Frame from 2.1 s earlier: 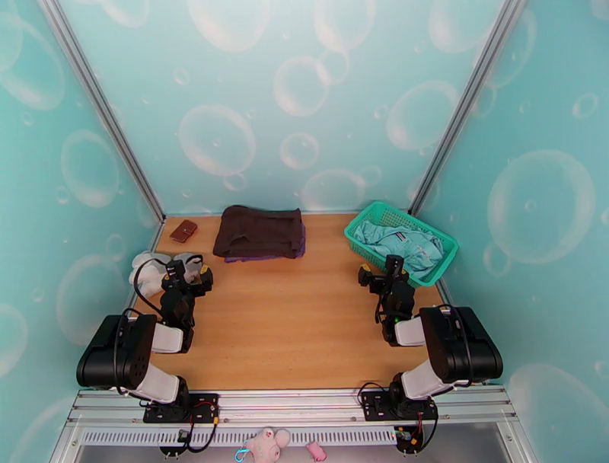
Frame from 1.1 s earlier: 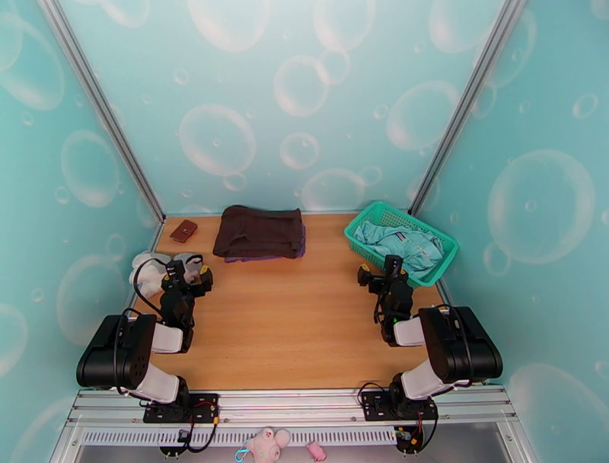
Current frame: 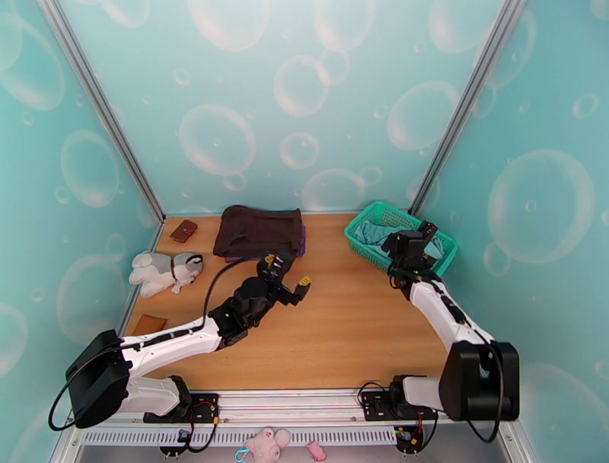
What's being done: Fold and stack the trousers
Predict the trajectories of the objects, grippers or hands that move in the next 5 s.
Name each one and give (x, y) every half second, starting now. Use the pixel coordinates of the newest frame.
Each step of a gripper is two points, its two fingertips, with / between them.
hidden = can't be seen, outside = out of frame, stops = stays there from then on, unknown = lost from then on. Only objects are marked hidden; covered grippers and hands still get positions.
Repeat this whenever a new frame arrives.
turquoise trousers: (400, 248) (399, 249) (398, 249) (393, 248) (374, 252) (354, 255) (338, 258) (333, 250) (329, 232) (316, 220) (301, 210)
left gripper: (272, 254)/(308, 277) (289, 277)/(316, 307) (286, 280)/(314, 309) (277, 277)/(307, 302) (275, 280)/(303, 307) (273, 283)/(300, 312) (274, 285)/(300, 317) (280, 275)/(299, 298) (277, 252)/(285, 261) (263, 225)/(268, 230) (246, 197)/(251, 201)
right gripper: (383, 246)/(409, 253) (387, 232)/(406, 241) (388, 243)/(398, 248) (385, 235)/(390, 238) (366, 239)/(371, 239) (347, 242)/(352, 241) (324, 251)/(329, 250) (310, 257)/(314, 255) (316, 239)/(320, 236) (314, 231)/(319, 229) (311, 227)/(316, 224)

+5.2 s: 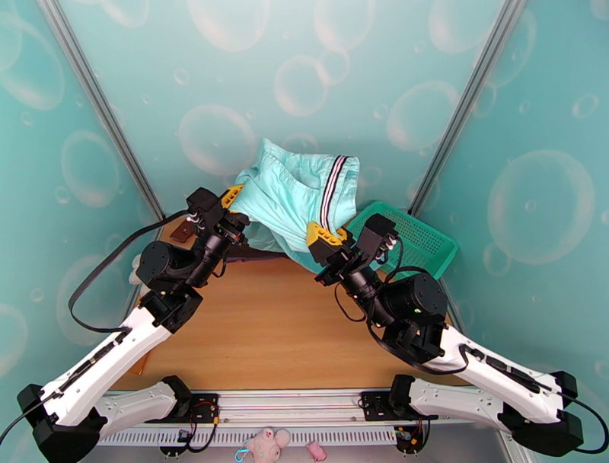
turquoise trousers: (295, 206) (297, 203) (298, 204) (317, 241) (337, 276) (336, 275) (330, 275) (305, 284) (293, 301) stops
left gripper: (240, 186)/(244, 190) (242, 177)/(245, 181) (244, 175)/(246, 180) (251, 208)/(269, 219) (262, 247)/(297, 262) (277, 283)/(296, 290) (277, 301)/(281, 303) (217, 265)/(222, 267) (220, 273)/(226, 274) (215, 271)/(244, 272) (223, 310)/(256, 311)
right gripper: (310, 225)/(315, 222) (311, 224)/(316, 221) (314, 223)/(318, 220) (350, 237)/(355, 234) (387, 252)/(392, 251) (386, 255)/(391, 253) (385, 254)/(389, 252) (388, 241)/(393, 239) (383, 265)/(387, 264) (377, 252)/(404, 265) (344, 292)/(376, 297)

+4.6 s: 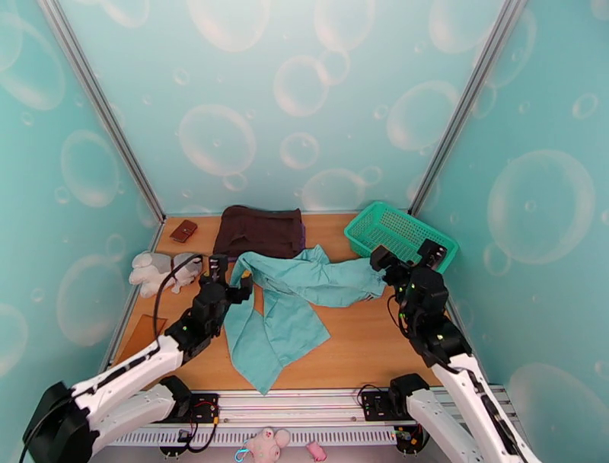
turquoise trousers: (295, 302) (296, 302) (296, 302) (296, 302) (307, 292) (310, 301) (312, 305) (311, 307) (311, 308) (314, 307) (318, 303)
left gripper: (213, 270)/(247, 272) (226, 320)/(258, 321) (228, 332)/(257, 328) (238, 330)/(244, 329) (206, 292)/(211, 291) (185, 280)/(190, 279) (201, 286)/(209, 285) (211, 308)/(231, 307) (228, 328)/(252, 326) (226, 323)/(234, 322) (185, 289)/(190, 287)
right gripper: (376, 248)/(409, 264) (336, 303)/(368, 306) (329, 301)/(358, 304) (341, 302)/(346, 303) (361, 278)/(366, 277) (377, 268)/(382, 266) (377, 270)/(381, 268) (385, 273)/(390, 272) (390, 274)/(395, 273) (380, 274)/(384, 273) (403, 258)/(408, 256)

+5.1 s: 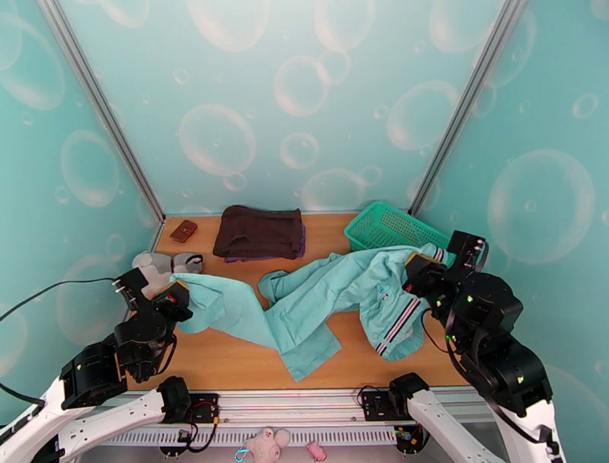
left gripper: (175, 281)/(180, 279) (188, 285)/(193, 284) (201, 288)/(206, 288) (206, 295)/(220, 295) (206, 305)/(233, 305) (203, 316)/(234, 312) (201, 327)/(231, 318) (203, 331)/(232, 320) (209, 330)/(236, 320) (215, 330)/(241, 319) (226, 327)/(234, 323)
right gripper: (410, 254)/(415, 252) (396, 259)/(401, 257) (382, 263)/(387, 262) (380, 270)/(393, 272) (386, 278)/(411, 286) (388, 280)/(416, 290) (390, 281)/(416, 291) (390, 283)/(416, 293) (390, 285)/(414, 295) stops

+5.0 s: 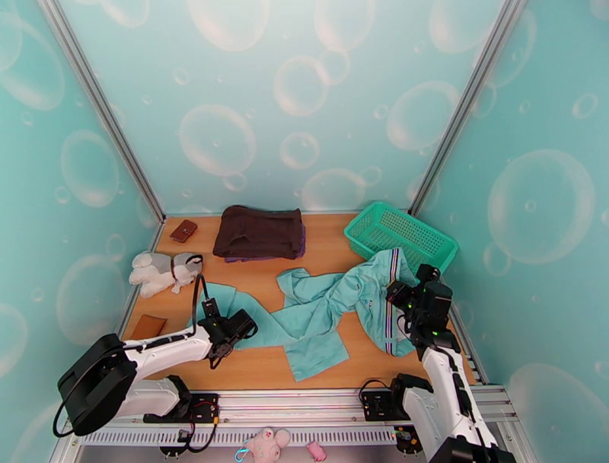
turquoise trousers: (322, 309) (322, 309) (317, 309) (317, 309) (311, 307) (303, 305) (295, 303) (312, 306) (328, 309) (334, 305) (331, 300)
left gripper: (226, 327)/(234, 323) (193, 298)/(198, 295) (154, 286)/(159, 284) (158, 283)/(163, 281) (137, 286)/(142, 284) (109, 291)/(114, 289) (82, 296)/(87, 294) (121, 284)/(126, 281) (161, 271)/(165, 267) (172, 263)/(176, 260) (160, 264)/(164, 261)
right gripper: (389, 289)/(411, 297) (410, 269)/(417, 267) (384, 284)/(412, 296) (394, 278)/(415, 297) (404, 268)/(419, 283) (414, 259)/(424, 264) (423, 249)/(428, 246) (421, 253)/(426, 251) (419, 257)/(423, 255) (420, 250)/(424, 248) (426, 242)/(431, 239)

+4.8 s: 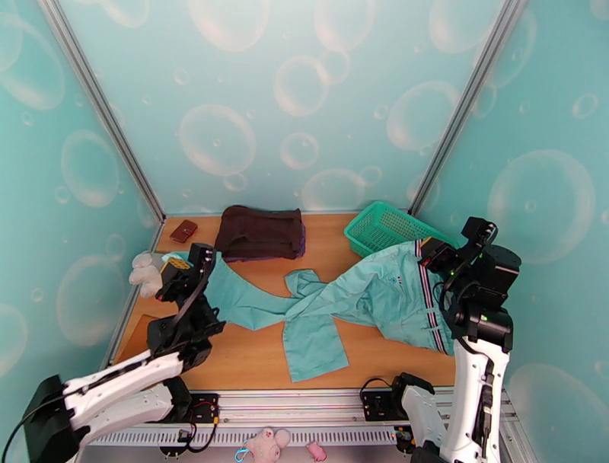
turquoise trousers: (333, 300) (328, 299) (329, 300) (334, 304) (330, 298) (331, 297) (331, 297) (330, 296) (320, 292) (318, 294) (323, 299)
left gripper: (167, 260)/(171, 257) (149, 269)/(153, 267) (135, 285)/(139, 284) (128, 305)/(132, 303) (129, 289)/(137, 284) (158, 276)/(181, 266) (282, 347)/(300, 353) (302, 366)/(308, 368) (236, 328)/(242, 328) (172, 284)/(177, 283) (148, 279)/(175, 273)
right gripper: (422, 241)/(426, 238) (433, 243)/(438, 241) (447, 252)/(451, 249) (454, 263)/(458, 261) (430, 248)/(438, 250) (419, 242)/(444, 259) (388, 288)/(413, 296) (387, 298)/(402, 303) (395, 295)/(400, 297) (407, 273)/(412, 275) (391, 252)/(416, 258)

